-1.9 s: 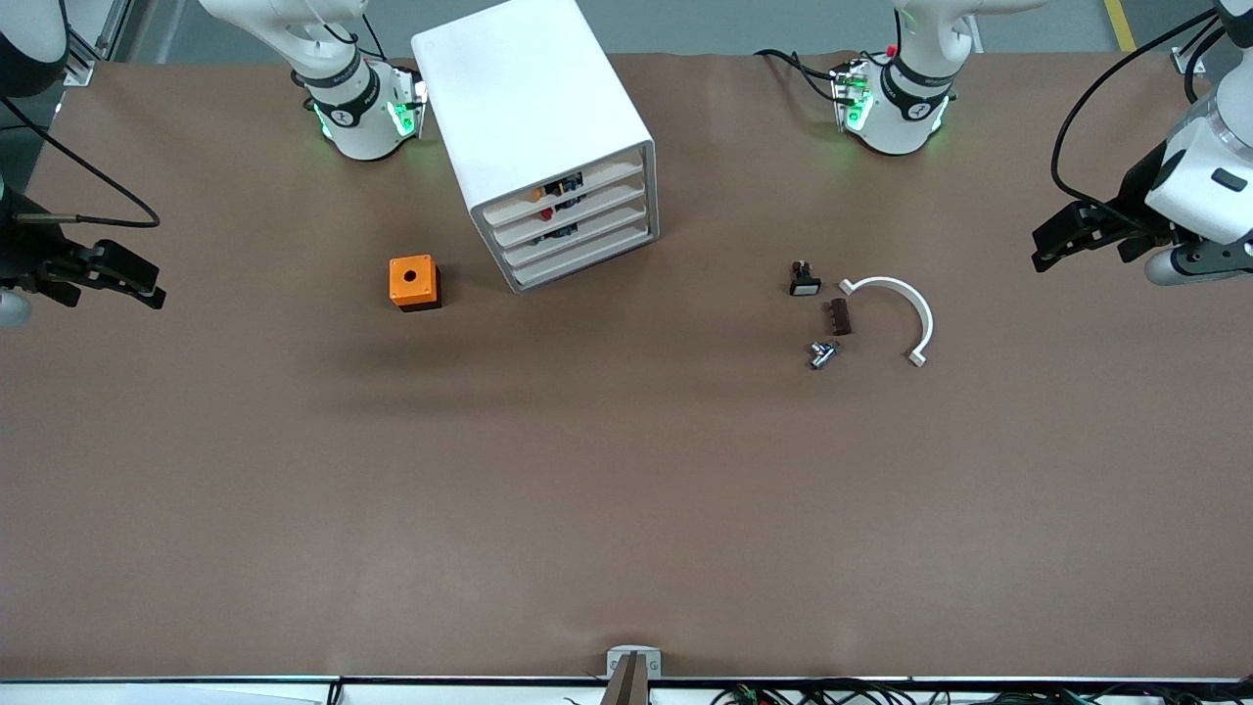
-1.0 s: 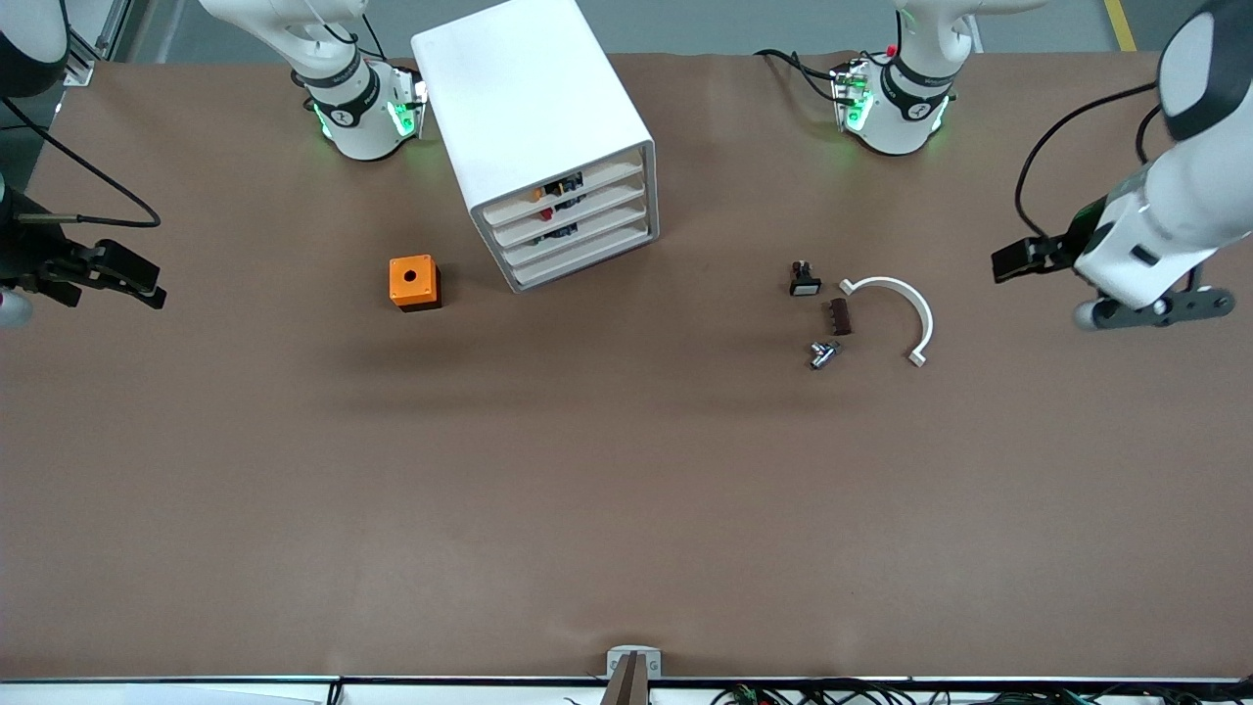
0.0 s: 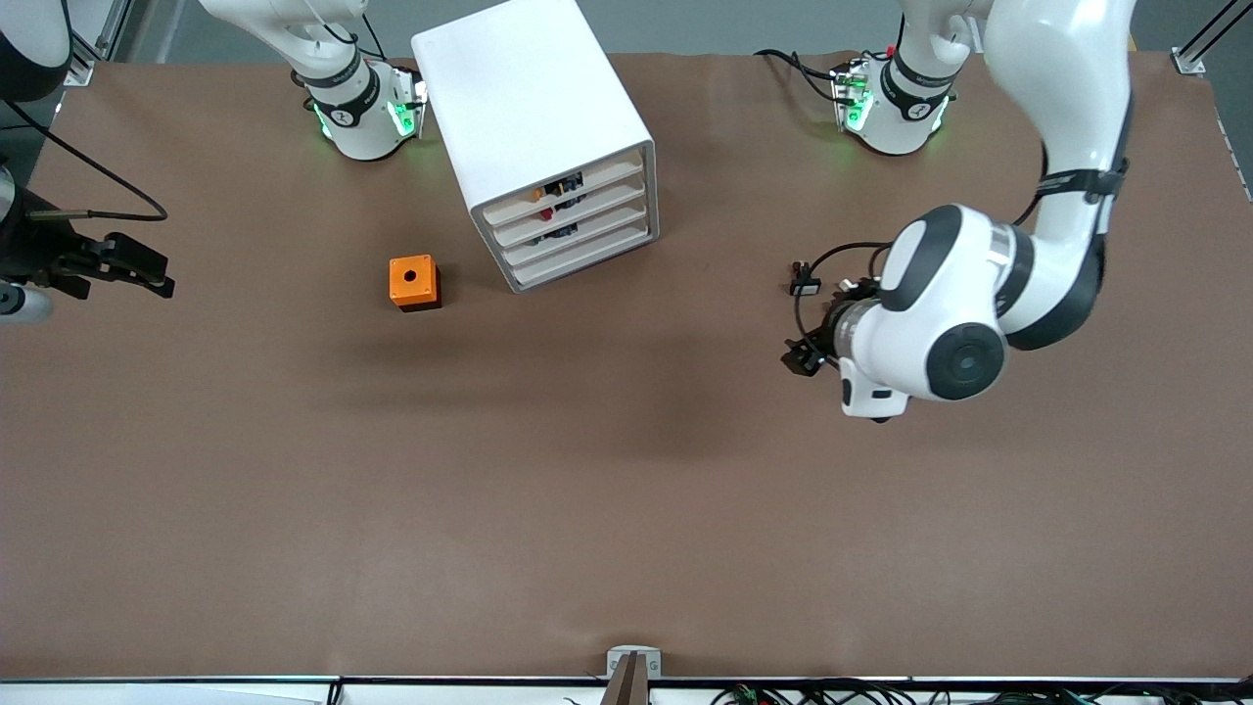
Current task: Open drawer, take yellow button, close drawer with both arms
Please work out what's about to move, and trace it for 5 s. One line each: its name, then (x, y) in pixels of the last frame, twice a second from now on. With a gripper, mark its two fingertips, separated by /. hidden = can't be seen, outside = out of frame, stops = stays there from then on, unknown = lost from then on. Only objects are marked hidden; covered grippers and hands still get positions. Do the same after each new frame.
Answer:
white top drawer: (544, 133) (544, 133) (544, 133) (544, 133) (544, 133) (545, 134) (548, 143) (560, 172) (572, 203) (583, 233) (583, 233)
yellow button with black body: (558, 186) (558, 186) (558, 186) (558, 186) (558, 186) (558, 187) (562, 194) (573, 223) (585, 254) (597, 284) (597, 284)
robot's left gripper: (789, 343)/(832, 299) (731, 325)/(750, 271) (661, 283)/(660, 231) (617, 244)/(607, 207) (589, 212)/(581, 182) (582, 193)/(578, 180) (588, 199)/(586, 193) (629, 264)/(627, 258) (640, 284)/(638, 277) (657, 311)/(652, 282) (696, 349)/(694, 300)
robot's right gripper: (91, 291)/(169, 290) (90, 289)/(167, 287) (90, 289)/(167, 288) (90, 290)/(168, 288) (94, 289)/(172, 287) (98, 290)/(175, 288) (98, 289)/(175, 287) (136, 285)/(211, 289) (289, 275)/(351, 300) (424, 270)/(473, 309) (533, 265)/(572, 310)

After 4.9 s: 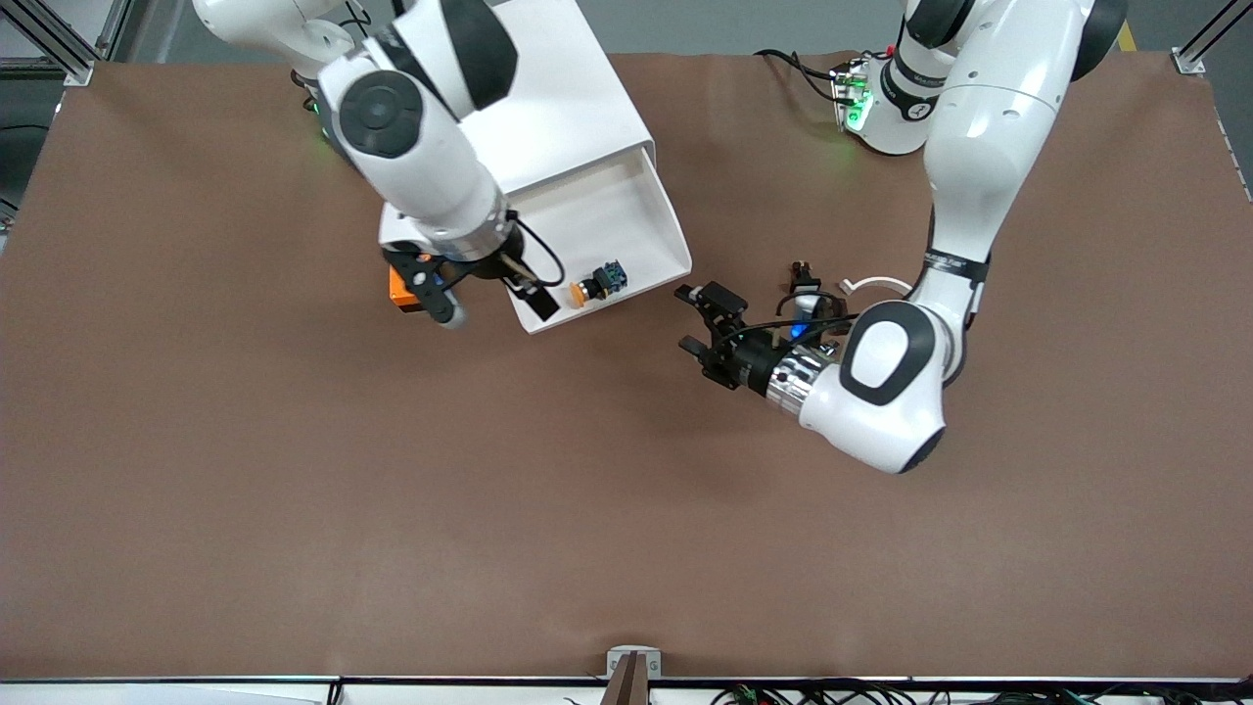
yellow button with black body: (597, 284) (597, 284) (597, 284) (597, 284) (597, 283) (572, 290) (468, 322) (314, 364) (218, 397) (216, 421) (246, 437)
robot's left gripper: (681, 338)/(677, 291) (726, 364)/(729, 310) (745, 368)/(748, 314) (742, 363)/(746, 307) (746, 350)/(753, 292) (754, 347)/(761, 288) (756, 341)/(763, 281) (770, 343)/(776, 284) (750, 353)/(777, 296) (683, 367)/(723, 323) (625, 332)/(675, 302)
robot's right gripper: (506, 267)/(547, 311) (577, 265)/(612, 309) (586, 267)/(615, 304) (589, 268)/(613, 298) (594, 274)/(609, 292) (586, 274)/(601, 292) (466, 312)/(485, 329) (302, 356)/(325, 366) (198, 389)/(223, 391) (201, 419)/(225, 419) (236, 435)/(258, 433)

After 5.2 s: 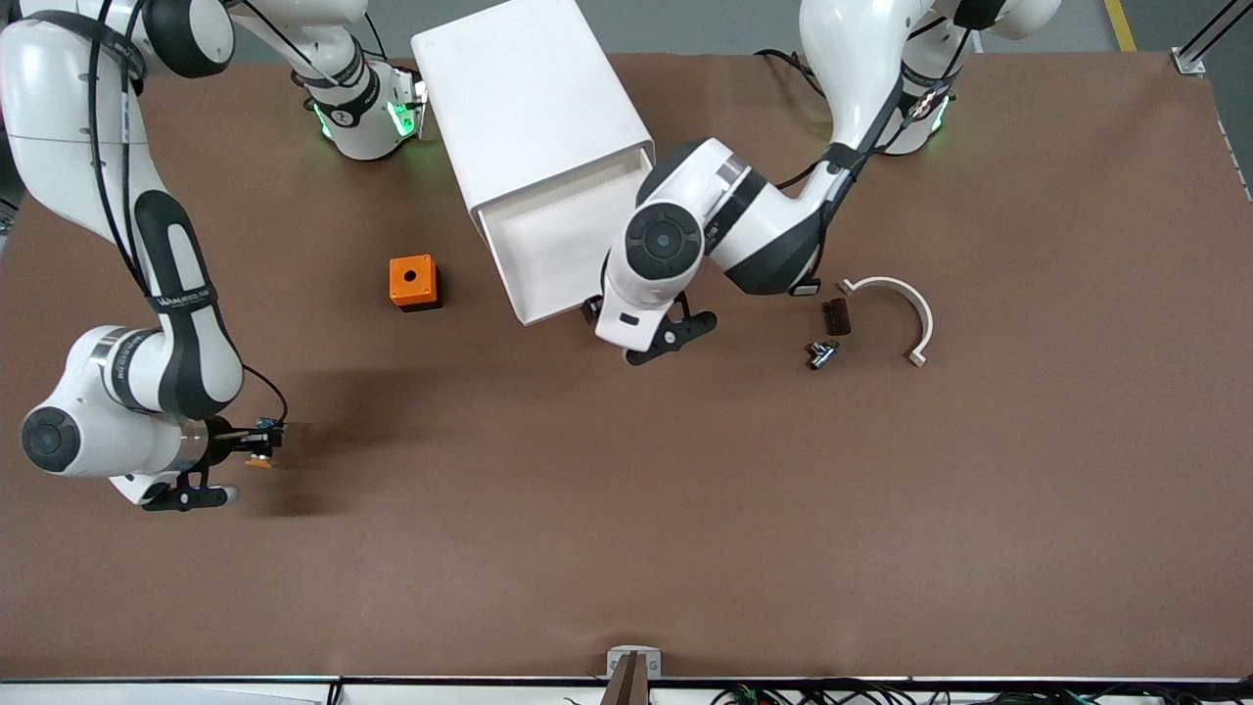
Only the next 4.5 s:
white top drawer: (580, 225) (560, 172) (547, 139) stops
robot's left gripper: (603, 310)/(655, 285) (563, 257)/(616, 239) (548, 231)/(601, 212) (548, 214)/(600, 196) (560, 226)/(612, 207) (678, 349)/(730, 318) (826, 404)/(891, 377) (978, 377)/(1054, 353) (1072, 336)/(1150, 320) (1066, 259)/(1146, 245)
robot's right gripper: (254, 441)/(275, 439) (265, 442)/(285, 440) (258, 444)/(295, 442) (228, 450)/(280, 447) (170, 421)/(229, 415) (113, 376)/(181, 369) (82, 340)/(156, 337) (61, 301)/(137, 304) (75, 289)/(154, 290) (84, 289)/(164, 290)

